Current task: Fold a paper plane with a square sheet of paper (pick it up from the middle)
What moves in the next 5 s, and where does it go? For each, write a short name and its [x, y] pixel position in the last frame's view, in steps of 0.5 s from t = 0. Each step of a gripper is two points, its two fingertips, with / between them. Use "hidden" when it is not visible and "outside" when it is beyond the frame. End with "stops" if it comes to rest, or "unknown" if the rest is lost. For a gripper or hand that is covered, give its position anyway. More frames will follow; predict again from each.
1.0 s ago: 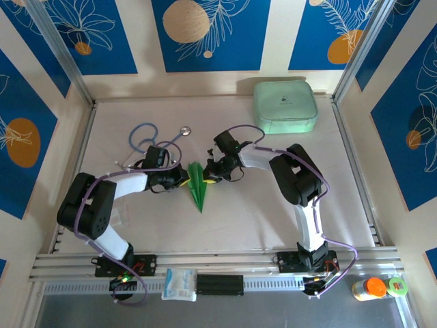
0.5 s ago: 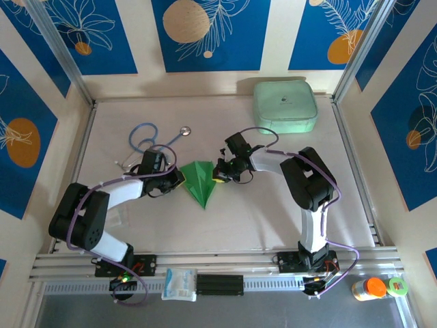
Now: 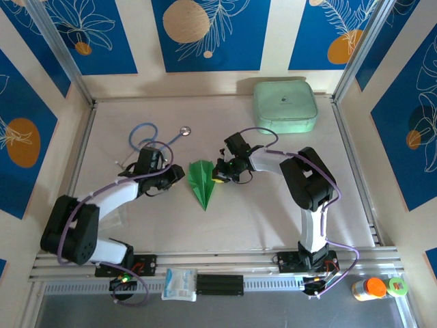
green paper plane: [202, 182] [202, 182] [202, 182] [203, 182] [203, 183] [203, 183] [203, 182] [203, 177] [203, 178] [204, 177] [208, 169]
robot's left gripper: [179, 179]/[184, 175] [191, 186]/[196, 183] [194, 191]/[199, 188] [201, 192]/[208, 189] [201, 195]/[210, 193] [199, 193]/[206, 191] [202, 193]/[205, 192] [203, 183]/[204, 183] [200, 185]/[202, 186] [198, 185]/[204, 185] [201, 174]/[210, 174]
robot's right gripper: [214, 179]/[214, 179] [213, 179]/[213, 179] [213, 179]/[213, 179] [213, 179]/[213, 179] [212, 180]/[213, 180] [212, 180]/[212, 180] [211, 179]/[214, 180] [231, 163]/[242, 167] [240, 165]/[251, 170] stops

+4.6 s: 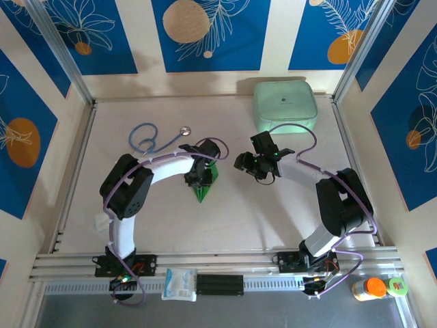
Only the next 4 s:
green paper plane: [205, 177] [209, 167] [213, 157] [214, 153] stops
robot's left gripper: [197, 185]/[205, 185] [203, 169]/[212, 170] [207, 162]/[216, 162] [206, 158]/[217, 158] [200, 146]/[216, 146] [138, 146]/[163, 140] [109, 171]/[133, 164] [126, 160]/[149, 160] [127, 156]/[150, 156]
robot's right gripper: [239, 166]/[251, 171] [242, 164]/[253, 170] [244, 164]/[255, 170] [244, 163]/[256, 169] [245, 159]/[259, 165] [267, 131]/[292, 136] [288, 158]/[312, 162] [279, 153]/[301, 154] [277, 154]/[299, 153]

